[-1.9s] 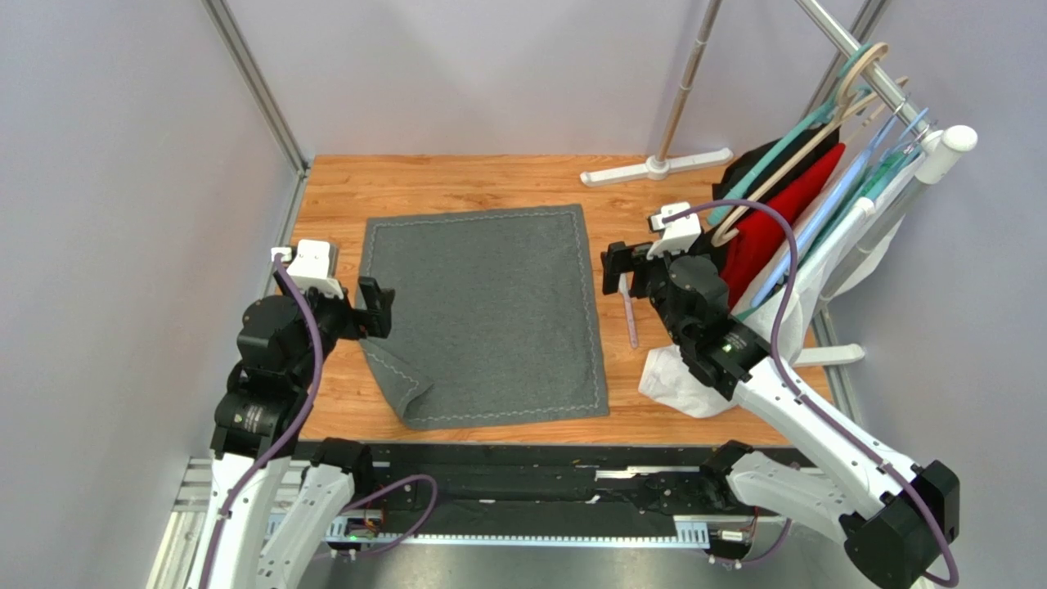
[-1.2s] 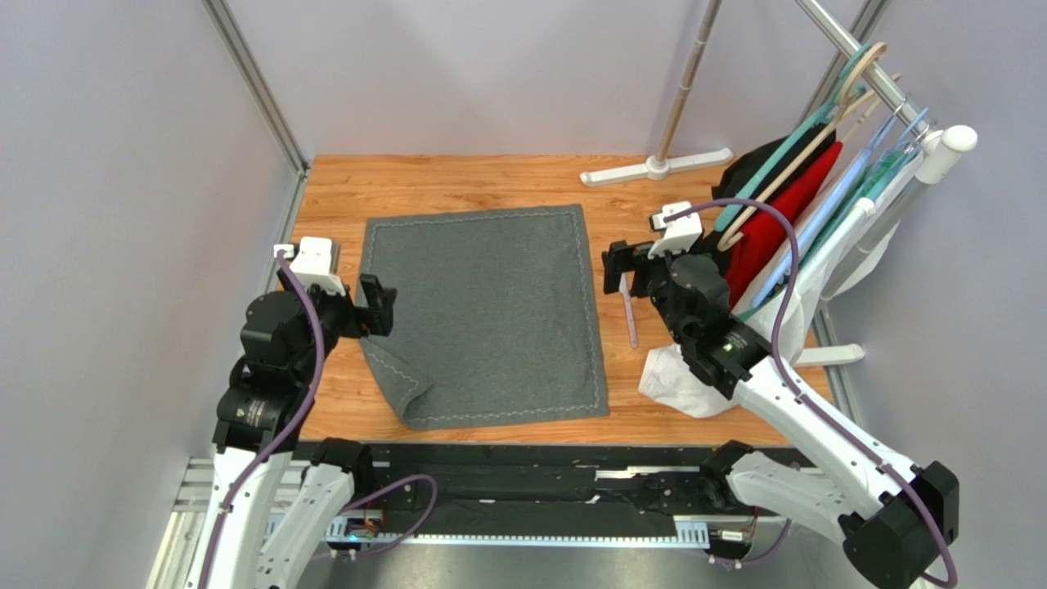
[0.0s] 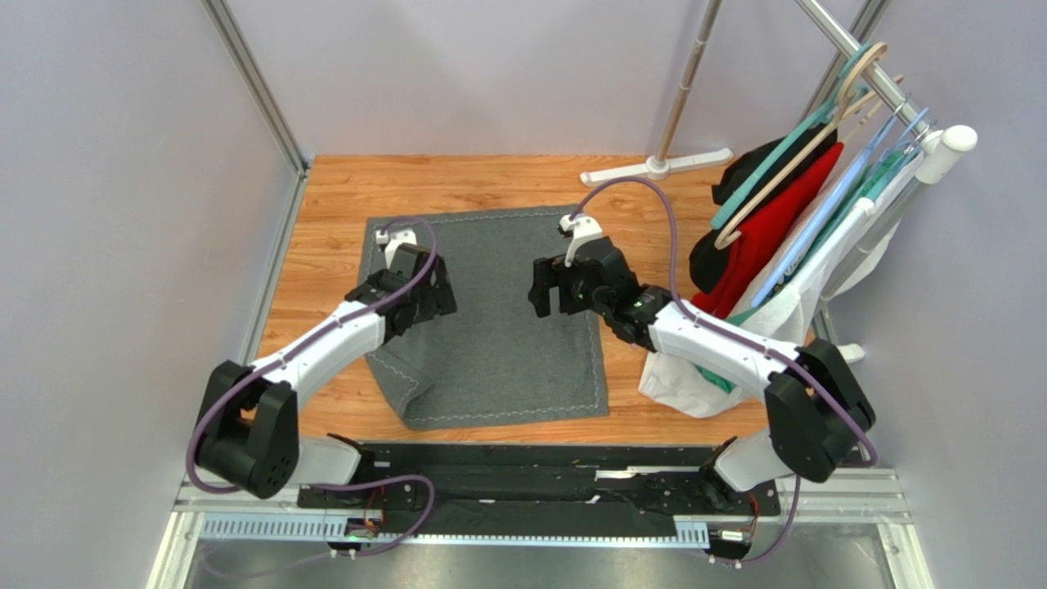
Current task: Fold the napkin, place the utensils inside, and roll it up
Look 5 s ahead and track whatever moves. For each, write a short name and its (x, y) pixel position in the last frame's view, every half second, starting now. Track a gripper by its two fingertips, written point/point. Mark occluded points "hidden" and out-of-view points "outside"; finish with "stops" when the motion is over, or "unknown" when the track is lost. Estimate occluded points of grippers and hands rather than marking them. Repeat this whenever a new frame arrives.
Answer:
grey cloth napkin: (483, 314) (483, 314) (484, 313) (494, 310) (506, 305) stops
robot's left gripper: (403, 313)/(443, 302) (412, 297)/(447, 284) (427, 282)/(461, 269) (443, 266)/(475, 254) (463, 253)/(494, 242) (452, 246)/(494, 247) (403, 345)/(440, 348) (434, 352)/(464, 356) (440, 359)/(462, 362) (441, 362)/(458, 364) (437, 364)/(454, 365)
robot's right gripper: (531, 297)/(569, 286) (510, 305)/(547, 296) (521, 294)/(557, 292) (537, 283)/(574, 285) (550, 284)/(587, 288) (548, 273)/(586, 274) (541, 269)/(577, 270) (543, 279)/(580, 279) stops

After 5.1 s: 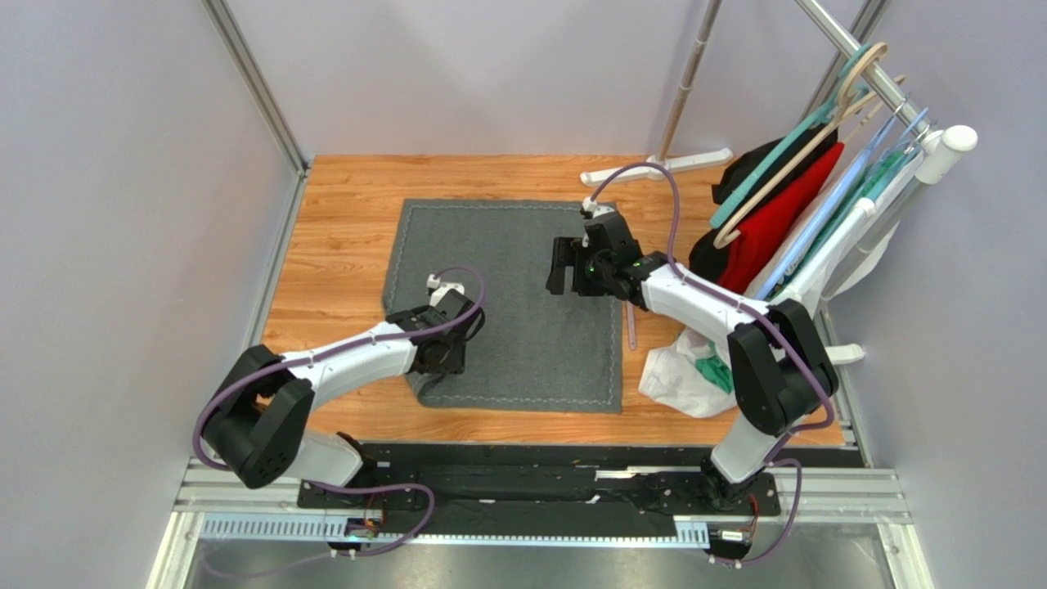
robot's left gripper: (437, 364)/(453, 365) (434, 363)/(450, 363) (439, 365)/(443, 365) (429, 355)/(429, 355) (373, 384)/(401, 372) (368, 381)/(410, 359) (391, 347)/(431, 327) (434, 286)/(471, 271) (450, 277)/(483, 261) (457, 256)/(489, 241) (397, 280)/(437, 266)
robot's right gripper: (549, 286)/(586, 286) (550, 296)/(587, 297) (551, 297)/(588, 297) (552, 302)/(589, 302) (553, 303)/(589, 303) (552, 303)/(589, 302) (558, 295)/(594, 296) (560, 284)/(596, 287) (568, 268)/(603, 274) (569, 263)/(604, 269) (568, 249)/(603, 255)

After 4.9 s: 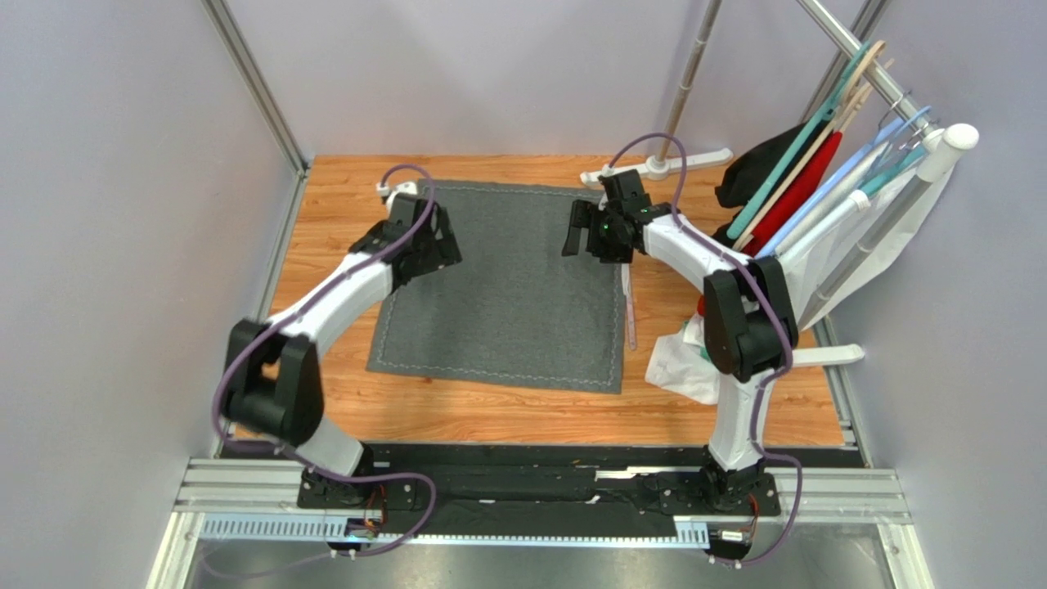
grey cloth napkin: (504, 288) (504, 288) (504, 288) (504, 288) (504, 288) (502, 288) (483, 303) (480, 306) (494, 296) (508, 286) (513, 283)
robot's left gripper: (410, 267)/(450, 255) (354, 370)/(386, 348) (361, 373)/(379, 357) (364, 367)/(377, 355) (368, 363)/(372, 360) (364, 358)/(364, 358) (335, 355)/(335, 355) (350, 325)/(350, 325) (439, 250)/(439, 250) (516, 214)/(516, 214) (541, 203)/(541, 203)
robot's right gripper: (567, 252)/(602, 258) (571, 248)/(605, 253) (572, 258)/(606, 263) (573, 259)/(607, 264) (575, 258)/(609, 264) (577, 261)/(611, 266) (563, 270)/(597, 273) (553, 274)/(589, 274) (564, 270)/(602, 270) (574, 267)/(613, 268) (576, 265)/(615, 267)

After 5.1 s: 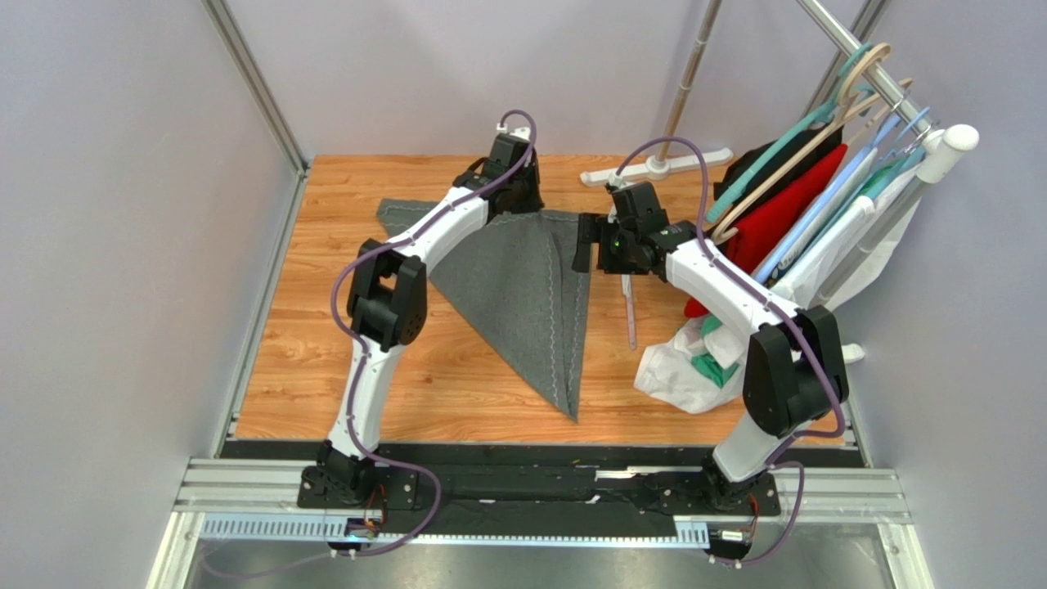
robot's left gripper: (543, 205)/(543, 205) (568, 201)/(568, 201) (573, 212)/(573, 212) (583, 197)/(583, 197) (582, 210)/(582, 210) (571, 207)/(596, 205) (532, 205)/(563, 200) (424, 220)/(455, 207) (393, 237)/(420, 222) stops
robot's right gripper: (576, 266)/(615, 268) (580, 267)/(618, 269) (581, 266)/(619, 268) (581, 268)/(619, 270) (580, 269)/(619, 271) (580, 270)/(619, 272) (578, 272)/(616, 274) (542, 330)/(578, 324) (544, 377)/(567, 372) (548, 401)/(571, 397) (546, 407)/(567, 403)

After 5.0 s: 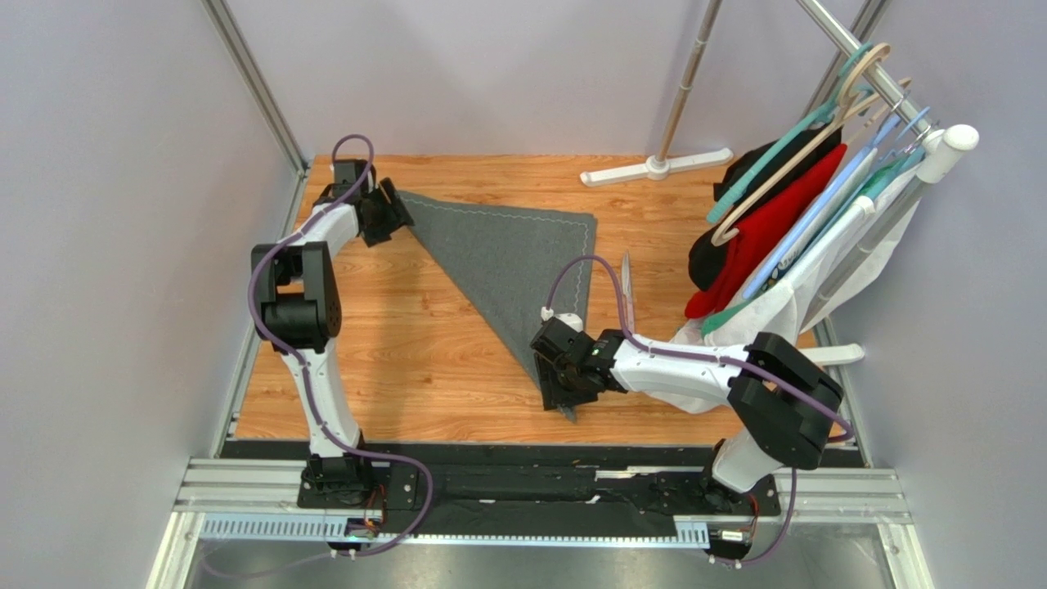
knife with pink handle: (628, 301) (628, 301) (628, 301) (628, 301) (628, 301) (628, 301) (628, 301) (624, 302) (620, 299) (576, 281) (522, 273)
robot's left gripper: (389, 237)/(412, 222) (385, 217)/(404, 203) (391, 213)/(403, 203) (384, 219)/(402, 201) (368, 213)/(394, 193) (384, 238)/(413, 221) (384, 223)/(412, 208) (390, 226)/(417, 211) (384, 232)/(415, 222) (388, 244)/(419, 234) (381, 247)/(412, 237)
robot's right gripper: (546, 407)/(567, 403) (542, 405)/(578, 398) (545, 359)/(584, 352) (576, 312)/(613, 310) (612, 302)/(640, 303) (620, 304)/(637, 305) (621, 309)/(632, 310) (625, 312)/(625, 312) (624, 301)/(624, 301) (580, 288)/(581, 288) (527, 277)/(528, 277)

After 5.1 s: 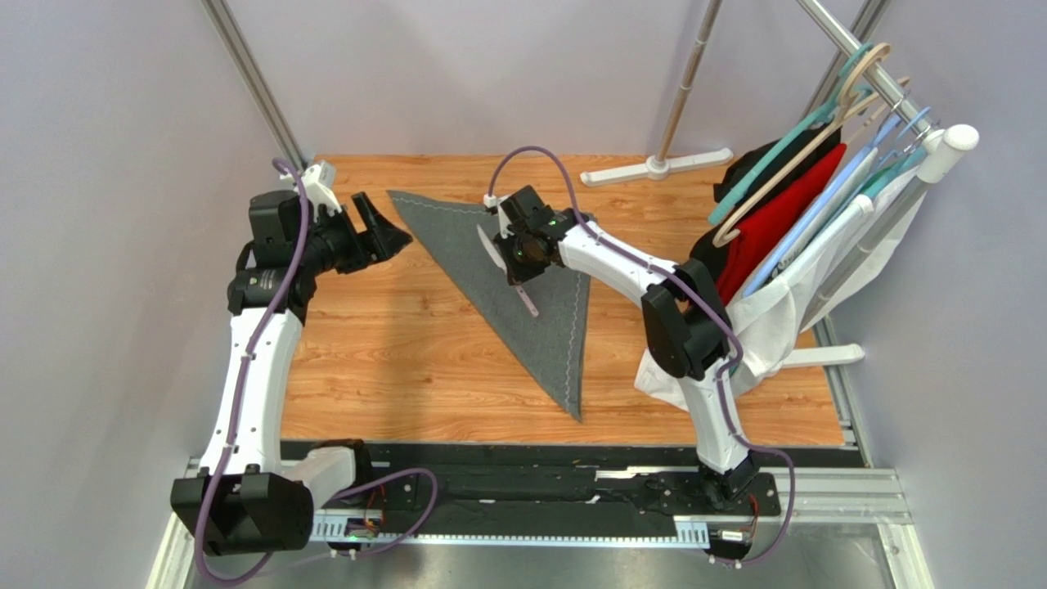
knife with pink handle: (507, 272) (488, 286) (487, 289) (486, 293) stops
robot's left gripper: (379, 248)/(409, 237) (378, 250)/(408, 239) (380, 251)/(410, 240) (381, 252)/(410, 241) (382, 252)/(411, 242) (382, 252)/(411, 241) (382, 253)/(411, 243) (376, 253)/(406, 242) (367, 239)/(396, 225) (361, 215)/(383, 198) (366, 206)/(385, 189)
robot's right gripper: (514, 281)/(515, 281) (497, 294)/(497, 294) (496, 298)/(496, 298) (495, 303)/(496, 302) (492, 301)/(493, 301) (490, 303)/(490, 303) (487, 305)/(492, 302) (481, 295)/(502, 284) (531, 283)/(553, 275) (553, 280)/(575, 273) (552, 281)/(574, 274)

